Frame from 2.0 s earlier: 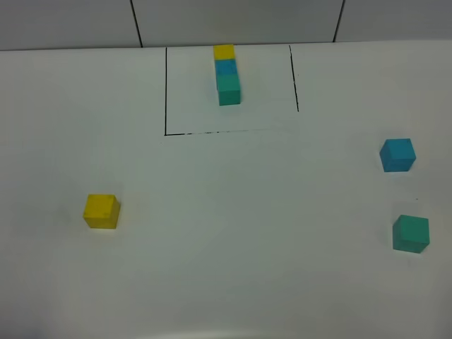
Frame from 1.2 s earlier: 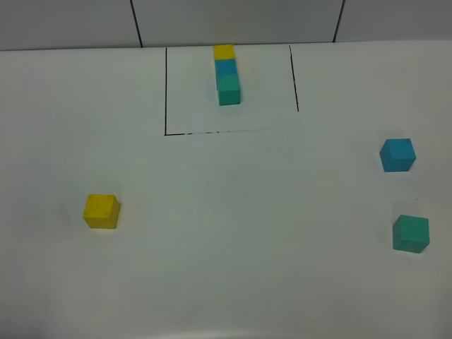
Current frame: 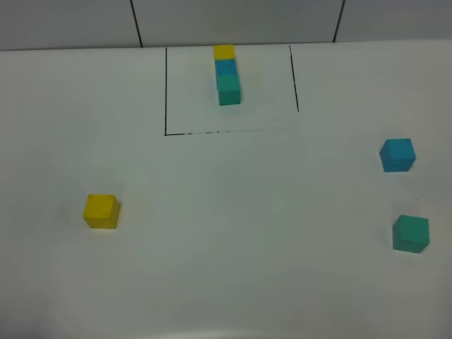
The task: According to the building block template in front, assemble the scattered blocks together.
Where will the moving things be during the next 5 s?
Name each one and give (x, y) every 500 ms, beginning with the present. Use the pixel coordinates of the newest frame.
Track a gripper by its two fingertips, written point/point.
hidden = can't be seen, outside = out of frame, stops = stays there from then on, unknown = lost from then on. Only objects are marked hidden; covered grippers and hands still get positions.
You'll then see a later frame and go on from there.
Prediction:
yellow cube: (102, 211) (102, 211) (102, 211) (102, 211) (102, 211) (102, 211) (111, 207) (148, 192) (185, 176) hidden (229, 168)
left gripper: outside outside outside (65, 208)/(133, 211) (71, 211)/(135, 215) (71, 217)/(130, 222) (82, 216)/(133, 224) (128, 196)/(162, 211) (174, 176)/(192, 198) (216, 161)/(221, 189) (225, 164)/(226, 193)

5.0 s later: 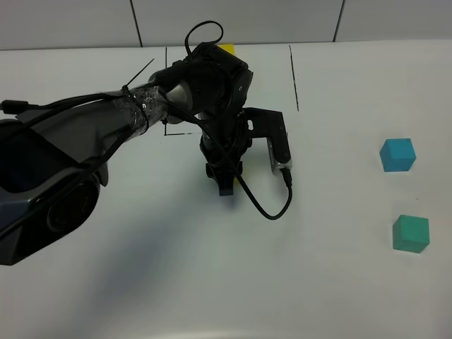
left gripper: (225, 165)/(226, 194) (225, 164)/(226, 193) (225, 147)/(230, 189) (211, 107)/(225, 147) (119, 72)/(161, 104) outside outside outside outside outside outside

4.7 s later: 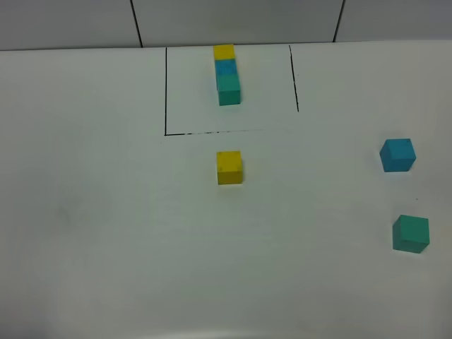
blue cube: (398, 155) (398, 155) (398, 155) (398, 155) (398, 155) (398, 155) (398, 155) (387, 152) (370, 148) (313, 153) (288, 163)
right gripper: outside outside outside outside outside outside (369, 155)/(430, 147) (369, 155)/(413, 144) (365, 156)/(389, 141) (320, 170)/(329, 147) (307, 186)/(303, 157)

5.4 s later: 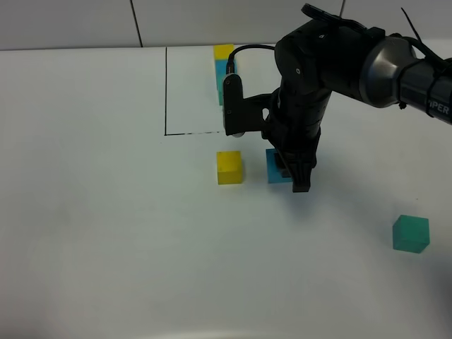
blue cube: (280, 166) (272, 163) (263, 161) (259, 165) (254, 167) stops
right gripper: (301, 190)/(296, 160) (289, 186)/(285, 157) (277, 182)/(275, 154) (273, 185)/(271, 157) (269, 187)/(267, 159) (268, 187)/(266, 159) (272, 185)/(270, 154) (292, 177)/(292, 133) (357, 200)/(403, 180) (388, 222)/(447, 219) (394, 237)/(443, 239)

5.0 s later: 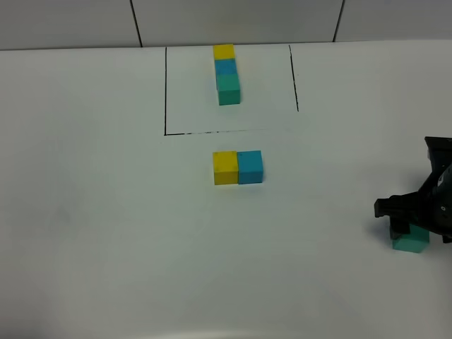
green cube: (411, 234) (391, 209) (328, 178) (288, 164) (280, 166) (275, 165) stops
right gripper: (395, 238)/(446, 242) (384, 220)/(409, 204) (343, 205)/(343, 175) (308, 182)/(303, 155) (298, 183)/(294, 155) (292, 183)/(289, 155) (290, 183)/(287, 155) (290, 183)/(287, 155) (294, 181)/(290, 142) (333, 182)/(328, 141) (384, 214)/(368, 179)

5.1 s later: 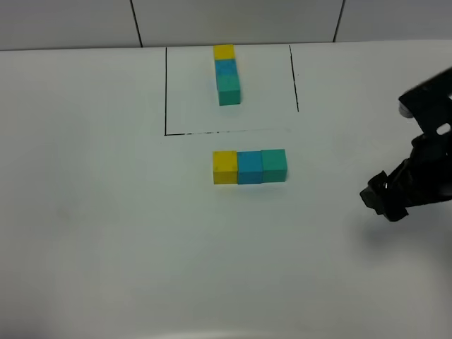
yellow cube: (225, 167) (225, 167) (225, 167) (225, 167) (225, 166) (225, 165) hidden hidden hidden hidden (244, 152)
blue cube: (249, 167) (249, 167) (249, 167) (249, 167) (249, 167) (252, 164) (257, 161) (248, 167) (246, 172) stops
green cube: (274, 166) (274, 166) (274, 166) (274, 166) (274, 166) (272, 171) (265, 181) (248, 189) (247, 193) stops
right gripper: (393, 220)/(375, 185) (352, 211)/(344, 170) (311, 203)/(313, 155) (271, 197)/(274, 149) (257, 192)/(259, 153) (253, 185)/(262, 159) (242, 169)/(273, 158) (232, 176)/(263, 174) (227, 182)/(269, 177) (231, 169)/(295, 161) (259, 136)/(325, 129)

